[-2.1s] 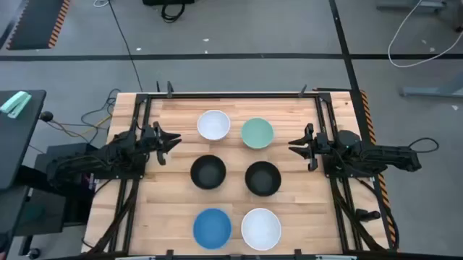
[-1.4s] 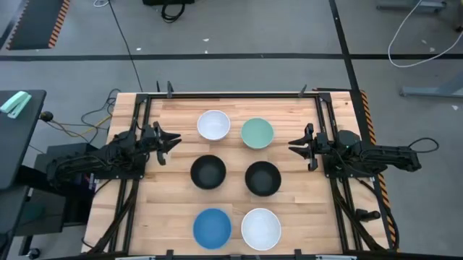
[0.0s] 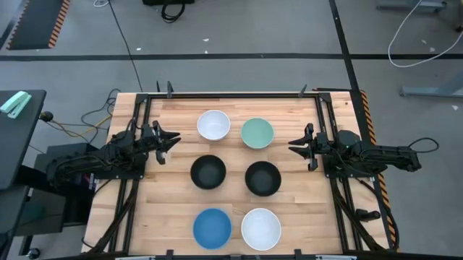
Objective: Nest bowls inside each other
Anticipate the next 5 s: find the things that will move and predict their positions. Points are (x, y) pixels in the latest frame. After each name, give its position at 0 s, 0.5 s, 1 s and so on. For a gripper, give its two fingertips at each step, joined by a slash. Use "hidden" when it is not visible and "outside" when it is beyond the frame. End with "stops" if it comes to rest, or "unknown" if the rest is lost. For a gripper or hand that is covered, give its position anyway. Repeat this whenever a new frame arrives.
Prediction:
robot's right gripper: (288, 147)/(288, 143) (288, 147)/(288, 143) (290, 146)/(289, 141) (290, 145)/(290, 140) (297, 132)/(297, 127) (272, 127)/(273, 123) (271, 125)/(274, 123) (270, 131)/(273, 128) stops

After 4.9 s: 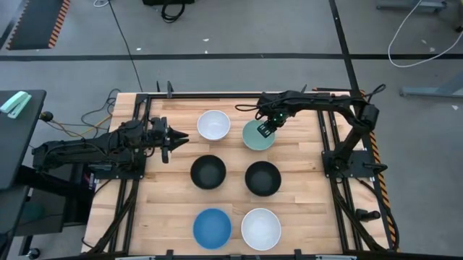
green bowl: (258, 135) (259, 135) (260, 134) (256, 131) (242, 125) (226, 119) (218, 117) (223, 122) (227, 127) (230, 130) (230, 131)
white bowl: (213, 125) (213, 125) (213, 125) (213, 125) (213, 125) (213, 125) (216, 126) (222, 129) (228, 131) stops
robot's right gripper: (269, 130)/(272, 127) (269, 129)/(270, 128) (269, 126)/(270, 126) (266, 122)/(266, 122) (253, 113)/(253, 113) (233, 104)/(234, 103) (222, 109)/(222, 109) (237, 115)/(237, 115) (239, 119)/(239, 118) (238, 120)/(239, 118) (237, 116)/(239, 114)

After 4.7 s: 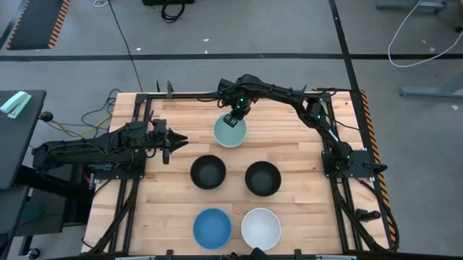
robot's left gripper: (188, 138)/(189, 142) (188, 138)/(189, 143) (188, 139)/(189, 143) (188, 139)/(189, 143) (188, 138)/(189, 142) (188, 138)/(189, 142) (188, 138)/(189, 142) (188, 138)/(189, 142) (188, 141)/(189, 145) (192, 155)/(193, 158) (193, 164)/(193, 166)

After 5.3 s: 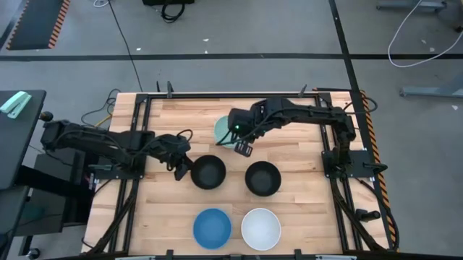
black bowl: (208, 172) (208, 172) (208, 172) (208, 172) (207, 172) (204, 175) (203, 180) (205, 188) (201, 214) (206, 228) (210, 229)
robot's left gripper: (196, 166)/(197, 168) (198, 170)/(199, 172) (198, 169)/(199, 171) (196, 160)/(198, 162) (195, 163)/(197, 166) (196, 166)/(196, 166) (196, 171)/(196, 172) (201, 174)/(201, 175) (197, 197)/(197, 197) (204, 208)/(204, 208) (210, 209)/(210, 209)
robot's right gripper: (243, 136)/(243, 135) (248, 152)/(248, 151) (256, 170)/(256, 169) (258, 178)/(258, 176) (259, 179)/(259, 177) (262, 180)/(262, 178) (269, 181)/(269, 180) stops

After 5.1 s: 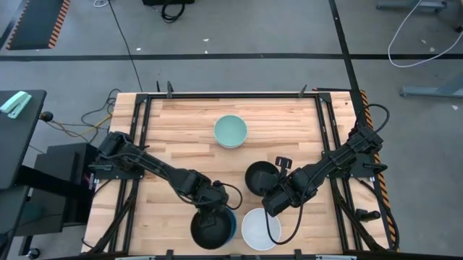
black bowl: (211, 229) (214, 227) (216, 225) (215, 225) (215, 226) (217, 230) (219, 233) (219, 229) (219, 226) (219, 226) (216, 220)
robot's left gripper: (209, 209)/(209, 210) (213, 207)/(213, 207) (214, 206)/(214, 206) (212, 206)/(212, 207) (213, 206)/(213, 207) (213, 206)/(214, 212) (221, 210)/(221, 215) (218, 205)/(218, 209) (218, 215)/(218, 217) (216, 218)/(216, 218) (215, 211)/(215, 211)

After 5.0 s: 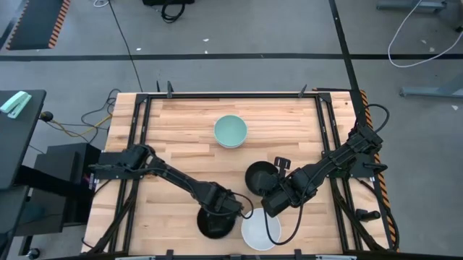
black bowl: (216, 220) (213, 212) (215, 201) (216, 196) (216, 192) stops
blue bowl: (216, 220) (213, 213) (215, 202) (216, 196) (216, 192) stops
robot's left gripper: (215, 211)/(215, 211) (215, 203)/(215, 204) (216, 192)/(216, 192) (217, 183)/(217, 183) (220, 189)/(220, 191) (222, 192)/(222, 194) (215, 184)/(216, 185) (211, 195)/(212, 197) (205, 190)/(205, 191) (188, 173)/(188, 174) (183, 170)/(184, 171)
robot's right gripper: (267, 183)/(267, 182) (266, 182)/(267, 181) (266, 182)/(266, 181) (266, 181)/(266, 180) (266, 181)/(266, 180) (266, 181)/(266, 180) (263, 171)/(264, 168) (265, 161)/(266, 157) (267, 153)/(268, 150) (279, 159)/(280, 156) (277, 163)/(278, 160)

